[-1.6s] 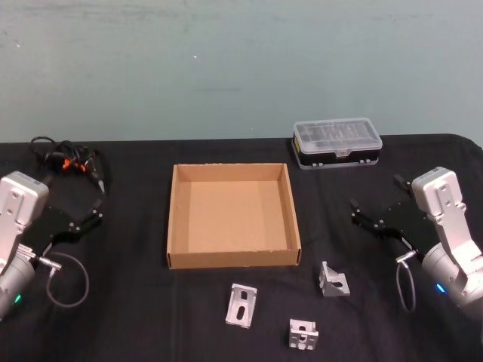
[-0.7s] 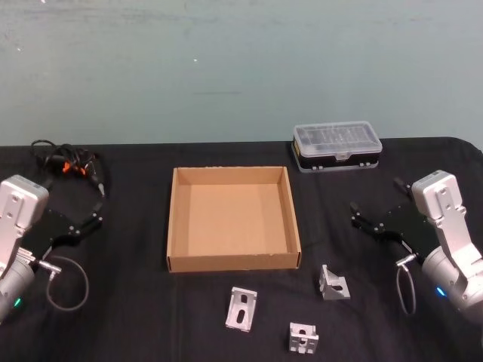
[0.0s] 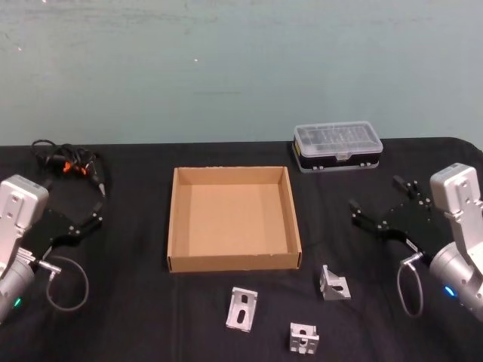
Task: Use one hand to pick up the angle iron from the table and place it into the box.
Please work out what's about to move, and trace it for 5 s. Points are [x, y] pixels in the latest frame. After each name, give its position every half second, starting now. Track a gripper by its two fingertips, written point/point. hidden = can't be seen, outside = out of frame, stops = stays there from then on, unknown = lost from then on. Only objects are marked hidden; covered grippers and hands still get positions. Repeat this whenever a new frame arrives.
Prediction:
robot's right gripper: [354, 200]/[396, 177] [349, 224]/[388, 198] [333, 255]/[369, 224] [322, 271]/[358, 240] [315, 286]/[349, 255] [311, 287]/[345, 258] [306, 287]/[340, 259] [306, 287]/[340, 259] [311, 282]/[334, 262] [321, 275]/[328, 270] [323, 274]/[327, 271]

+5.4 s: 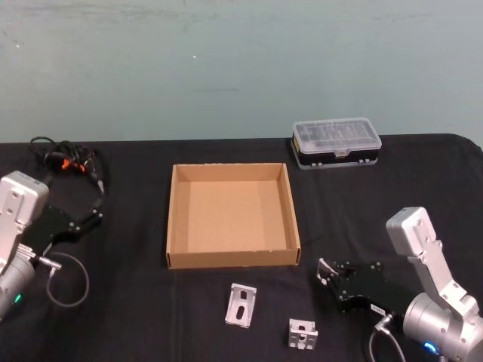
small silver angle bracket: [329, 272] [323, 247] [302, 222] [282, 213] [271, 220] [268, 221] [267, 222] [267, 228] [267, 232] stops
robot's right gripper: [323, 270]/[327, 267] [319, 244]/[322, 241] [298, 214]/[302, 211] [277, 205]/[280, 202] [264, 214]/[266, 211] [262, 215]/[265, 212] [258, 217]/[266, 209] [251, 225]/[271, 202] [252, 225]/[278, 195] [260, 241]/[285, 205] [279, 281]/[298, 238]

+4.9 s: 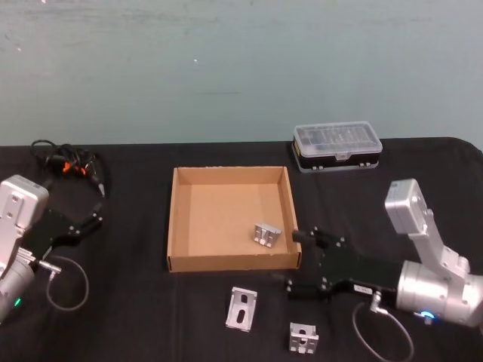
small silver angle bracket: [303, 336] [303, 336] [303, 336] [303, 336] [303, 336] [304, 336] [304, 336] [304, 336] [296, 295] [285, 243] [264, 219]
robot's right gripper: [275, 272]/[295, 231] [288, 314]/[303, 265] [296, 348]/[308, 295] [295, 358]/[307, 306] [295, 358]/[307, 306] [296, 349]/[304, 312] [300, 336]/[303, 324] [303, 333]/[304, 328] [303, 311]/[304, 307] [290, 239]/[292, 235] [265, 218]/[266, 215]

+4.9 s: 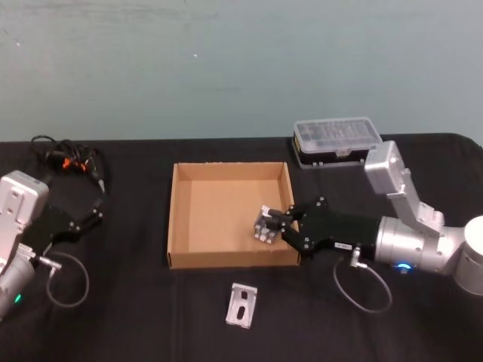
small silver angle bracket: [268, 220] [251, 216] [244, 220] [243, 223] [236, 237] stops
robot's right gripper: [270, 221]/[272, 217] [250, 214]/[251, 211] [240, 219]/[242, 216] [241, 219]/[242, 216] [237, 225]/[243, 210] [233, 233]/[246, 201] [235, 228]/[250, 188] [237, 252]/[250, 209] [237, 288]/[248, 244] [232, 302]/[243, 259] [229, 305]/[241, 263]

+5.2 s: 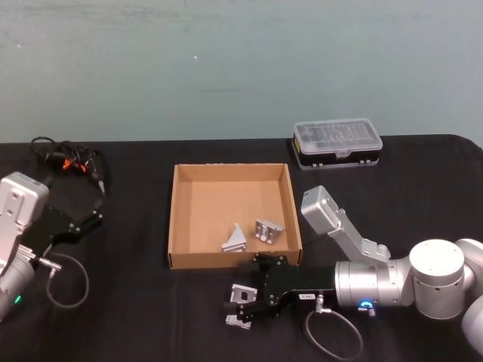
long slotted silver angle bracket: [241, 307] [241, 307] [242, 307] [243, 306] [246, 303] [247, 275] [255, 245] [264, 216] [270, 198] [270, 200] [273, 204]
robot's right gripper: [228, 306]/[240, 265] [227, 305]/[240, 264] [228, 301]/[238, 268] [232, 290]/[236, 278] [234, 287]/[236, 281] [235, 263]/[237, 258] [248, 203]/[250, 198] [261, 176]/[264, 173] [262, 180]/[265, 176] [262, 179]/[265, 176] [257, 182]/[266, 172]

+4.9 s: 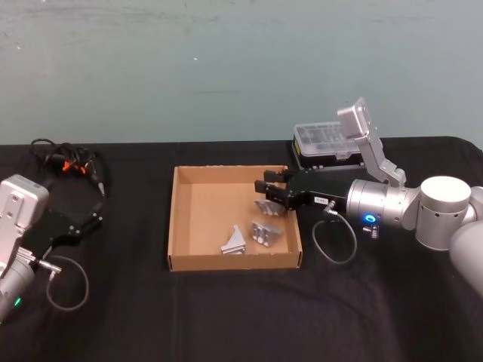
long slotted silver angle bracket: [272, 203] [276, 209] stops
robot's right gripper: [258, 181]/[266, 173] [253, 187]/[270, 168] [254, 188]/[276, 164] [266, 193]/[293, 170] [279, 217]/[309, 195] stops

